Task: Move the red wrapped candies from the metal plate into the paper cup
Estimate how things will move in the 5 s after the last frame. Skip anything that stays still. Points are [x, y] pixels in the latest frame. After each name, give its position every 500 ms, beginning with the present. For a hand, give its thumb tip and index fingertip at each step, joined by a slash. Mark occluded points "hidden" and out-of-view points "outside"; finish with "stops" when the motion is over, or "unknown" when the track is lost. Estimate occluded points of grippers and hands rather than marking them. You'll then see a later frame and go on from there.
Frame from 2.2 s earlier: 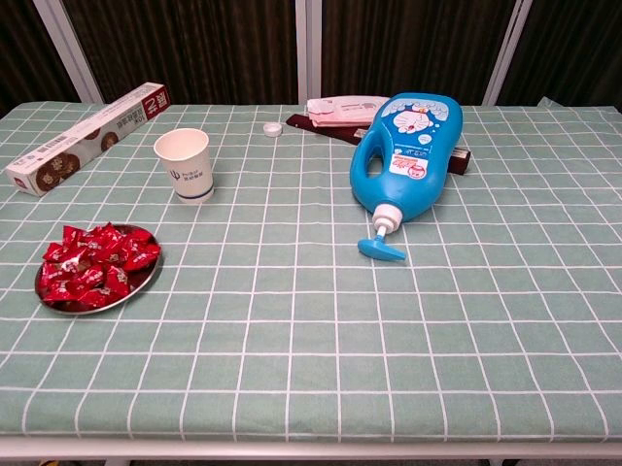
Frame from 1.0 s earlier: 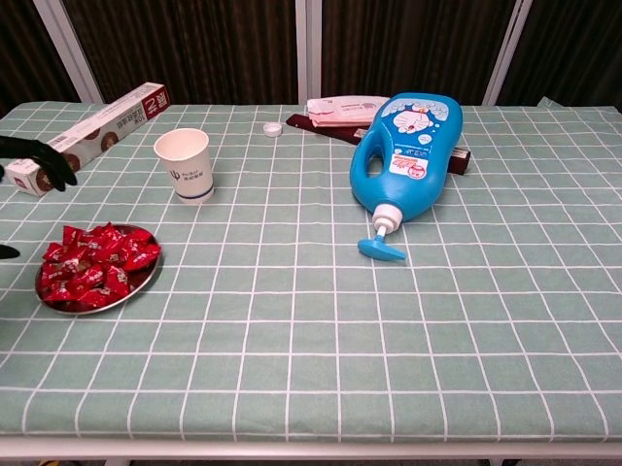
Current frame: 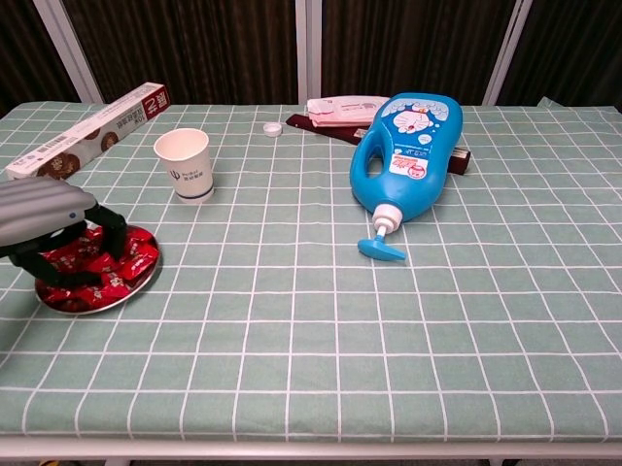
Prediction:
red wrapped candy: [114, 284] [110, 261] [138, 154] [175, 136] hidden hidden hidden hidden hidden hidden hidden
red wrapped candy: [102, 263] [106, 234] [130, 129] [167, 114] hidden hidden hidden hidden hidden hidden hidden
red wrapped candy: [140, 262] [146, 254] [173, 235] stops
five-fingered robot hand: [100, 280]/[117, 256] [107, 247]/[121, 232] [133, 142]/[143, 128] [169, 126]/[178, 115] [171, 125]/[185, 118] [160, 121]/[184, 110] [135, 150]/[165, 126] [127, 228]/[148, 209] [148, 244]/[173, 226] [162, 249]/[185, 232] [170, 244]/[187, 232]

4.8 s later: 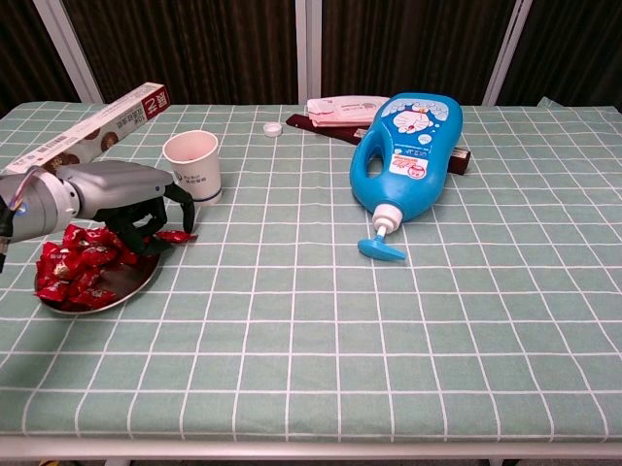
red wrapped candy: [176, 237] [176, 239] [169, 224] [180, 158] hidden hidden hidden hidden hidden hidden hidden
red wrapped candy: [97, 255] [97, 255] [97, 254] [97, 254] [97, 254] [97, 254] [98, 254] [99, 255] [95, 257] [85, 221] [125, 144]
red wrapped candy: [78, 238] [78, 238] [89, 231] [89, 231] [89, 231] [89, 231] [89, 231] [88, 232] [83, 235] [69, 205] [108, 130]
red wrapped candy: [59, 253] [59, 253] [63, 241] stops
red wrapped candy: [68, 268] [68, 268] [71, 253] stops
five-fingered robot hand: [170, 245]/[189, 232] [170, 243]/[185, 233] [168, 230]/[176, 216] [179, 165]/[186, 150] [155, 132]/[174, 103] [94, 178]/[121, 144] [82, 254]/[114, 223] [92, 266]/[118, 238] [97, 269]/[109, 246] [88, 233]/[97, 213] [129, 157]/[137, 138]

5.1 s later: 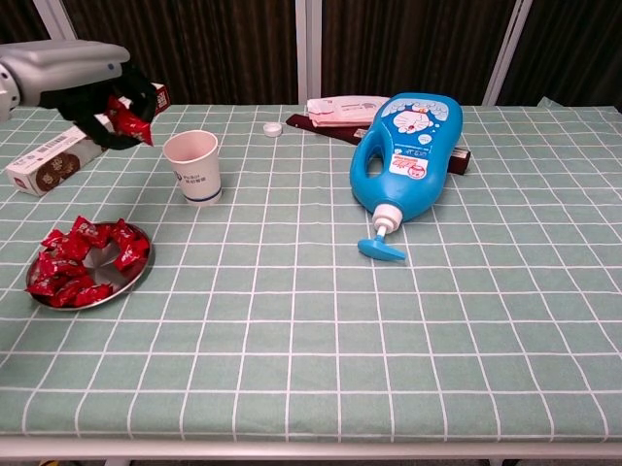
red wrapped candy: [135, 127] [178, 125] hidden hidden hidden hidden hidden hidden hidden hidden hidden
red wrapped candy: [119, 113] [163, 109] [158, 140] [136, 189] [130, 192] [130, 192] [131, 193] [132, 192] [126, 178] [126, 126] [172, 124]
five-fingered robot hand: [140, 141]/[148, 121] [183, 136]/[190, 119] [187, 136]/[194, 136] [178, 133]/[193, 126] [127, 157]/[144, 130] [122, 199]/[138, 174] [124, 202]/[135, 183] [127, 202]/[134, 184] [122, 189]/[128, 169] [121, 138]/[127, 115] [165, 131]/[176, 114]

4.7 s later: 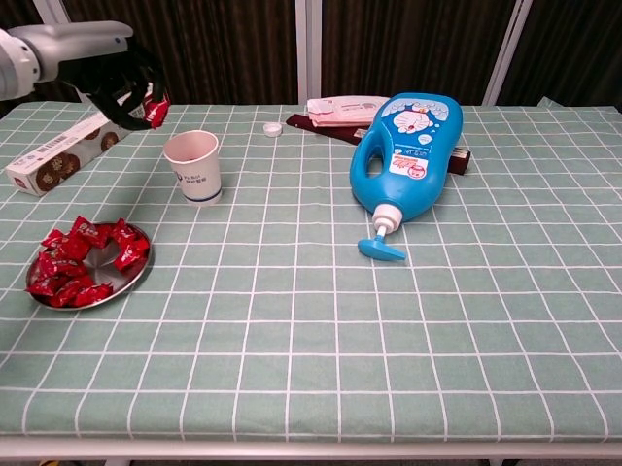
red wrapped candy: [155, 113] [184, 131] [196, 151] stops
red wrapped candy: [62, 267] [62, 267] [62, 267] [62, 267] [65, 267] [72, 268] [72, 266] [71, 214] [139, 141] [178, 152] hidden
five-fingered robot hand: [151, 125]/[157, 101] [175, 135]/[189, 122] [116, 127]/[138, 99] [55, 219]/[81, 187] [49, 274]/[74, 241] [61, 284]/[82, 255] [74, 277]/[84, 258] [75, 224]/[84, 208] [143, 150]/[151, 136] [171, 142]/[192, 122] [116, 183]/[141, 159]

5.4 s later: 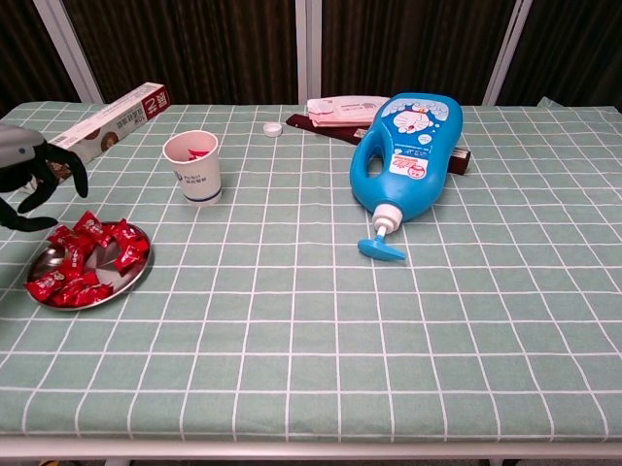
red wrapped candy: [67, 238] [67, 238] [64, 246] [60, 231] [82, 157] [144, 129] [174, 146] [182, 155] stops
red wrapped candy: [74, 259] [74, 259] [82, 255] [86, 255] stops
five-fingered robot hand: [57, 222]/[84, 196] [62, 248]/[85, 226] [69, 256]/[87, 236] [65, 237]/[72, 226] [87, 163]/[92, 154] [148, 135]/[154, 125] [163, 140]/[179, 112] [100, 190]/[121, 156] [68, 248]/[90, 218] [81, 270]/[104, 240] [89, 270]/[108, 247]

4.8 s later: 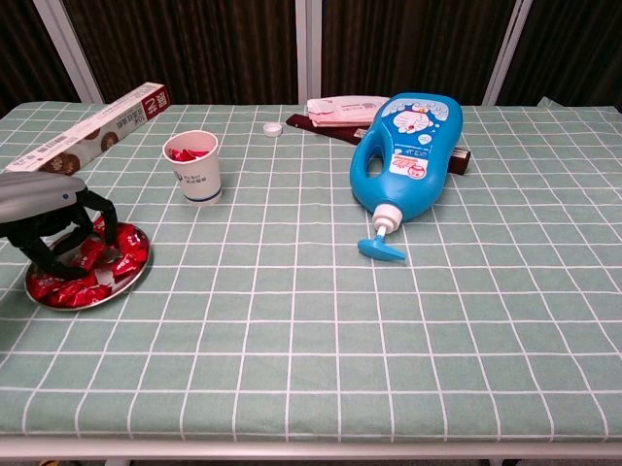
red wrapped candy: [89, 254] [88, 253] [82, 254] [76, 258] [80, 230] [93, 170] [165, 118] [181, 146] [197, 147] stops
five-fingered robot hand: [87, 273]/[110, 243] [93, 267]/[105, 253] [77, 263]/[99, 243] [72, 269]/[88, 249] [80, 240]/[87, 225] [94, 179]/[95, 168] [167, 126]/[168, 117] [176, 149]/[190, 138] [90, 129]/[114, 80] [7, 238]/[39, 202] [34, 288]/[66, 249]

